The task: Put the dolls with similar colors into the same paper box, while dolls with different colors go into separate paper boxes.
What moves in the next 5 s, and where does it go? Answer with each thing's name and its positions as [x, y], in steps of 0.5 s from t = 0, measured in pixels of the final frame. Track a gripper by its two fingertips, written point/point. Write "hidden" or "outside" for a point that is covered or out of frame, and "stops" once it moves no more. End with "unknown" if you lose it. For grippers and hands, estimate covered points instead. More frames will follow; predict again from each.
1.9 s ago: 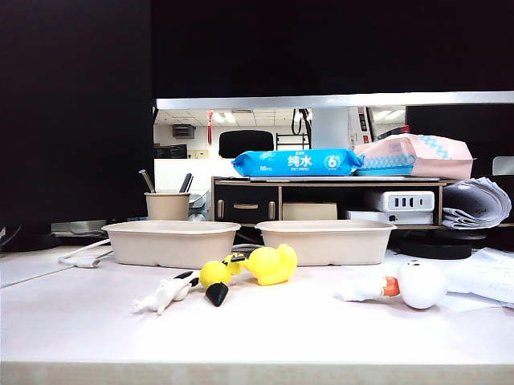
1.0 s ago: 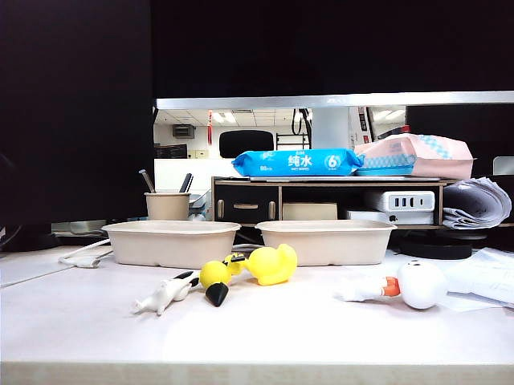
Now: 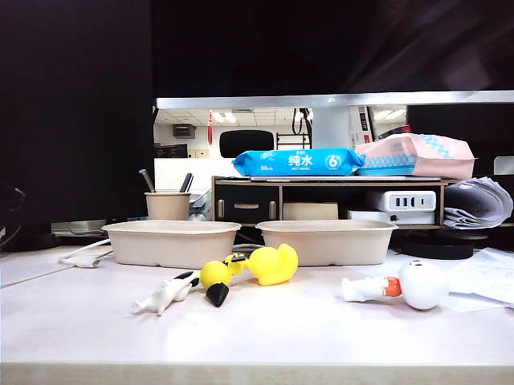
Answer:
yellow rubber duck: [271, 265] [271, 265] [271, 265] [270, 264] [269, 264] [256, 248] [218, 199] [181, 213] [160, 242] [156, 246] [156, 246]
yellow doll with black ears: [215, 277] [215, 277] [215, 277] [213, 277] [207, 274] stops
robot's right gripper: [349, 93]/[349, 93] [250, 230]/[307, 243] [246, 240]/[301, 249] [238, 266]/[295, 268] [249, 274]/[282, 273] [258, 275]/[282, 274] [225, 224]/[250, 228] [162, 182]/[205, 194] [179, 216]/[227, 226] [197, 247]/[245, 247] [198, 268]/[243, 264]

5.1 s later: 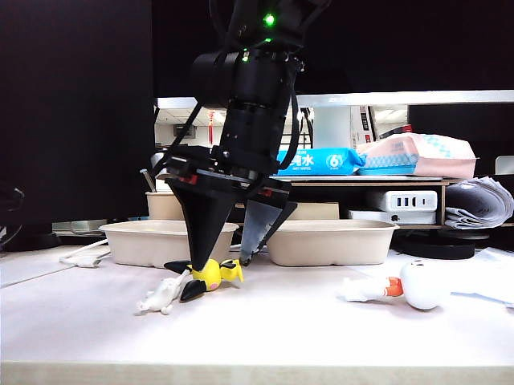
yellow doll with black ears: [206, 276] [202, 275] [189, 272] [189, 274] [184, 274] [183, 275] [181, 276] [181, 275] [178, 272] [168, 265] [148, 203]
white cat figurine: [163, 294] [160, 294] [136, 295] [122, 295] stops
robot's left gripper: [30, 204]/[30, 204] [30, 204]/[30, 204] [30, 204]/[30, 204] [30, 204]/[30, 204] [30, 204]/[30, 204] [30, 203]/[30, 203] [30, 200]/[30, 200] [30, 200]/[30, 200] [30, 200]/[30, 200] [14, 157]/[14, 157] outside
robot's right gripper: [197, 271]/[242, 267] [195, 279]/[235, 273] [198, 278]/[221, 274] [191, 278]/[226, 274] [165, 269]/[210, 269] [160, 268]/[205, 267] [167, 285]/[211, 280] [167, 290]/[210, 284] [170, 288]/[203, 284] [161, 282]/[194, 281] [121, 209]/[152, 213]

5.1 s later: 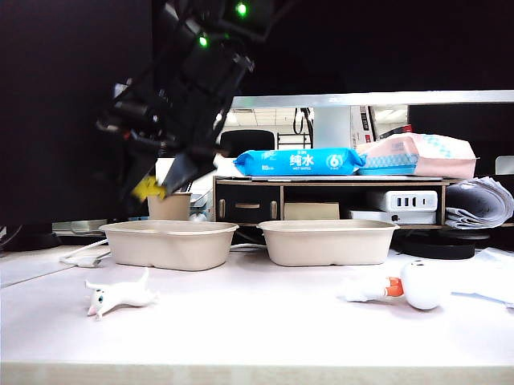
yellow doll with black ears: [145, 191] [171, 192] [168, 232] [167, 242] hidden [167, 242] stops
white cat figurine: [120, 295] [120, 295] [120, 295] [120, 295] [120, 295] [109, 292] [96, 292] [83, 292] [81, 290] [105, 283] [121, 278]
robot's left gripper: outside outside outside [5, 214]/[5, 214] [4, 216]/[4, 216] [4, 216]/[4, 216] [4, 216]/[4, 216] [4, 216]/[4, 216] [4, 216]/[4, 216] [5, 212]/[5, 212] [5, 203]/[5, 203]
robot's right gripper: [125, 197]/[156, 200] [171, 187]/[200, 186] [169, 206]/[212, 204] [95, 249]/[150, 249] [102, 296]/[146, 280] [88, 315]/[132, 294] [82, 308]/[116, 291] [85, 297]/[102, 290] [93, 292]/[102, 288] [118, 281]/[126, 278] [166, 219]/[170, 219]

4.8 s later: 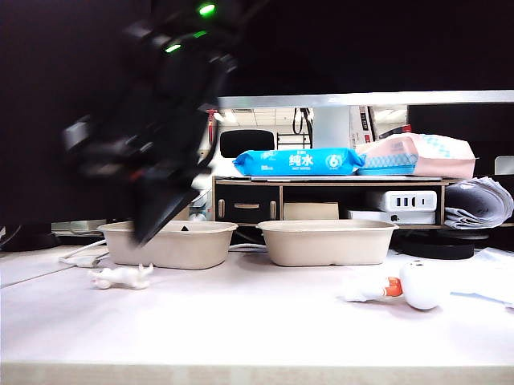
white cat figurine: [121, 278] [121, 278] [121, 278] [121, 278] [122, 278] [142, 241] [193, 203] [264, 188] hidden hidden hidden
robot's left gripper: [4, 212]/[4, 212] [6, 203]/[6, 203] [6, 202]/[6, 202] [6, 201]/[6, 201] [6, 201]/[6, 201] [6, 201]/[6, 201] [9, 227]/[9, 227] [41, 230]/[41, 230] [18, 163]/[18, 163] [16, 189]/[16, 189] [40, 258]/[40, 258]
robot's right gripper: [137, 244]/[141, 243] [136, 229]/[165, 228] [102, 270]/[134, 260] [97, 273]/[129, 260] [106, 291]/[125, 282] [116, 284]/[128, 279] [171, 196]/[182, 195] [255, 194]/[265, 194] [279, 207]/[289, 206] [293, 215]/[316, 211] [339, 202]/[361, 205]

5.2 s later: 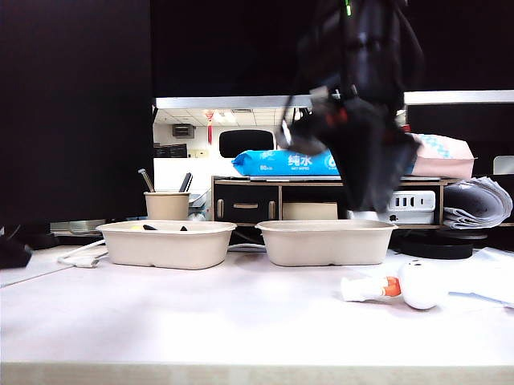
white round-headed doll with orange scarf: [398, 286] [398, 286] [398, 286] [401, 287] [400, 289] [375, 254] [335, 196] [333, 190] [335, 196] hidden hidden
robot's left gripper: [41, 262]/[41, 262] [38, 301]/[38, 301] [44, 305]/[44, 305] [44, 305]/[44, 305] [44, 304]/[44, 304] [55, 242]/[55, 242] [53, 179]/[53, 179] [30, 166]/[30, 166] [29, 165]/[29, 165] outside outside
robot's right gripper: [359, 213]/[381, 216] [384, 261]/[404, 262] [370, 274]/[395, 273] [375, 298]/[398, 291] [381, 304]/[392, 300] [353, 284]/[365, 280] [317, 204]/[330, 200] [316, 199]/[329, 193] [319, 206]/[338, 197] [302, 98]/[302, 98] outside

